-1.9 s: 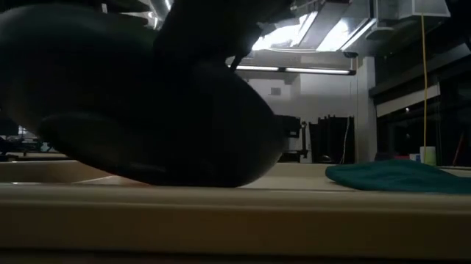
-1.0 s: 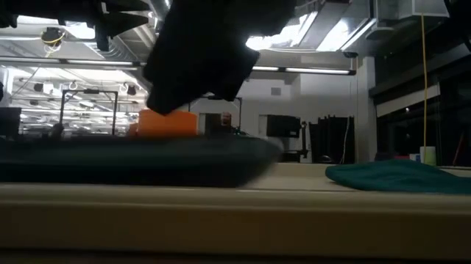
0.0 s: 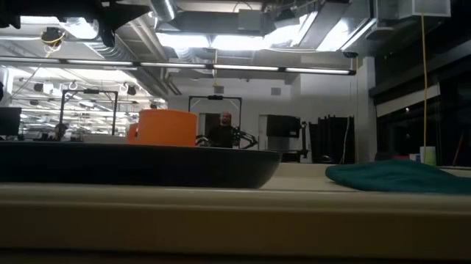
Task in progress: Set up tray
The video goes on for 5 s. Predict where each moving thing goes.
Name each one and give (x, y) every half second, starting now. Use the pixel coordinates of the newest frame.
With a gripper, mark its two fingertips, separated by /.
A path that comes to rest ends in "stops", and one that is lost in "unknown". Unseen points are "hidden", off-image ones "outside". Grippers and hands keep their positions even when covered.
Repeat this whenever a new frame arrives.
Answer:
left gripper: (149, 8)/(147, 11) (134, 0)/(131, 0) (118, 0)/(115, 0) (113, 0)/(110, 0) (118, 3)/(117, 5) (122, 6)/(122, 10) (122, 10)/(122, 13) (124, 11)/(124, 15) (118, 43)/(120, 40) (119, 78)/(122, 76) (121, 103)/(130, 102)
right gripper: outside outside outside outside outside (334, 27)/(336, 30) (342, 32)/(343, 36) (349, 35)/(350, 39) (350, 22)/(351, 26) stops

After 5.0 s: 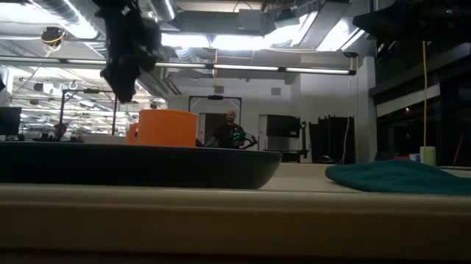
white ribbed bowl: (109, 149) (109, 149) (109, 149) (109, 145) (115, 118) (143, 58) (151, 22) (134, 30) (140, 70) (138, 90) (116, 81)
left gripper: (121, 103)/(130, 102) (118, 132)/(127, 131) (119, 142)/(127, 141) (121, 141)/(124, 140) (123, 109)/(125, 106) (143, 41)/(146, 38) (131, 7)/(138, 6) (89, 5)/(100, 5) (83, 16)/(92, 18) (77, 56)/(87, 54) (35, 34)/(52, 35)
right gripper: (352, 20)/(352, 23) (352, 20)/(352, 23) (352, 20)/(352, 23) (352, 20)/(352, 23) (352, 20)/(352, 23) (351, 21)/(352, 25) (349, 29)/(350, 33) (350, 39)/(351, 43) (352, 46)/(353, 50) stops

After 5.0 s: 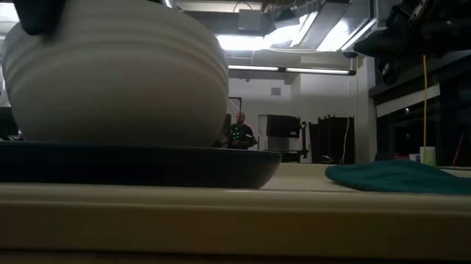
white ribbed bowl: (116, 81) (117, 88) (118, 93) stops
left gripper: (35, 34)/(52, 35) (83, 17)/(99, 17) (121, 2)/(136, 2) outside outside outside (48, 33)/(59, 33) (29, 70)/(44, 70) (29, 117)/(44, 117) (29, 128)/(44, 128) (29, 141)/(41, 141)
right gripper: (352, 46)/(353, 50) (352, 45)/(353, 49) (353, 43)/(354, 47) (354, 37)/(355, 41) (356, 32)/(357, 36) (357, 27)/(358, 30) stops

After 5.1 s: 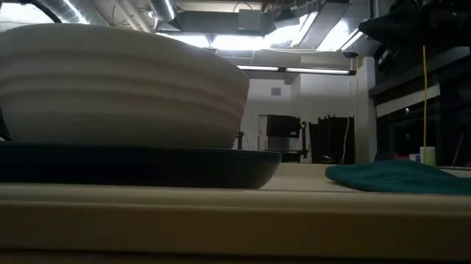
knife with orange handle: hidden hidden hidden hidden hidden hidden (233, 21) hidden hidden hidden (249, 5)
left gripper: (29, 143)/(40, 143) (31, 147)/(40, 147) (33, 149)/(39, 149) (34, 130)/(38, 130) (50, 74)/(55, 74) (119, 60)/(123, 58) (187, 45)/(191, 43) (228, 32)/(232, 29) (250, 20)/(254, 17) (259, 6)/(263, 5) (251, 0)/(254, 0)
right gripper: (358, 26)/(358, 29) (358, 26)/(358, 29) (358, 26)/(358, 29) (358, 26)/(358, 29) (358, 25)/(358, 28) (358, 21)/(358, 24) (358, 16)/(358, 20) (357, 11)/(358, 13) (356, 4)/(357, 5) (355, 0)/(356, 0) outside

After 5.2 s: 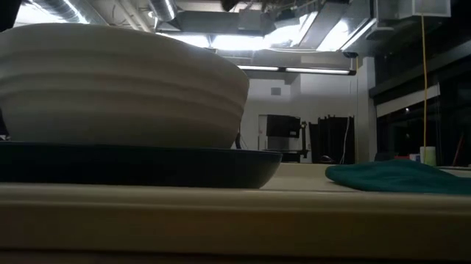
knife with orange handle: (249, 4) (228, 16) (241, 21) (254, 25) (257, 29) (258, 29) (258, 29) (258, 28) (258, 27) (252, 27) (246, 26)
left gripper: (249, 0)/(252, 0) (234, 20)/(238, 17) (225, 33)/(229, 31) (217, 47)/(220, 44) (214, 52)/(218, 49) (214, 52)/(218, 50) (216, 51)/(220, 49) (218, 51)/(222, 48) (221, 50)/(224, 48) (217, 51)/(220, 48) (213, 51)/(216, 48)
right gripper: outside outside outside (281, 18)/(283, 1) (273, 24)/(272, 6) (271, 26)/(267, 7) (270, 25)/(266, 8) (270, 25)/(265, 9) (269, 25)/(263, 10) (270, 23)/(263, 10) (271, 21)/(263, 9)

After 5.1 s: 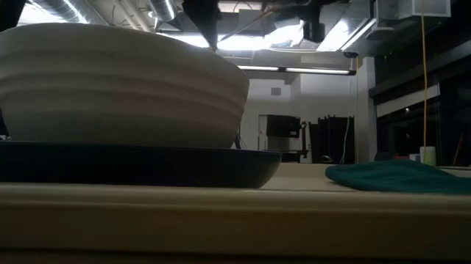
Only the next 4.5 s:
knife with orange handle: (244, 26) (208, 18) (224, 13) (237, 12) (240, 13) (249, 17) (262, 22) (282, 21) (306, 17) (330, 13)
left gripper: (213, 51)/(216, 48) (200, 42)/(205, 38) (223, 25)/(229, 20) (238, 19)/(244, 13) (240, 20)/(247, 13) (243, 20)/(250, 14) (247, 19)/(253, 14) (236, 19)/(244, 16) (217, 19)/(226, 19) (197, 20)/(208, 22)
right gripper: (271, 21)/(263, 9) (270, 13)/(265, 1) (259, 24)/(254, 9) (249, 34)/(246, 16) (241, 38)/(242, 20) (236, 39)/(238, 25) (233, 38)/(236, 31) (246, 33)/(248, 29) (270, 26)/(271, 22) (293, 19)/(294, 15)

